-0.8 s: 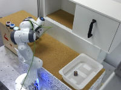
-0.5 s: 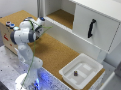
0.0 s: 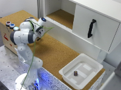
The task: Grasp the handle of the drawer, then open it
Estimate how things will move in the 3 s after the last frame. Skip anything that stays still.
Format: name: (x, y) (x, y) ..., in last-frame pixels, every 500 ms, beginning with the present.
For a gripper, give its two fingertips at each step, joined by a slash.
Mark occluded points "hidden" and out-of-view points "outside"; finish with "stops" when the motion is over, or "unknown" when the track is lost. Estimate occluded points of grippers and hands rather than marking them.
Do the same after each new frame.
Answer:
wooden drawer with black handle: (27, 35) (29, 36) (30, 37) (31, 38) (33, 39) (34, 40) (35, 41)
gripper: (36, 35)/(35, 34) (38, 36)/(37, 35) (40, 38)/(39, 37) (42, 39)/(41, 38) (44, 41)/(43, 39) (46, 41)/(45, 40) (47, 42)/(46, 41)

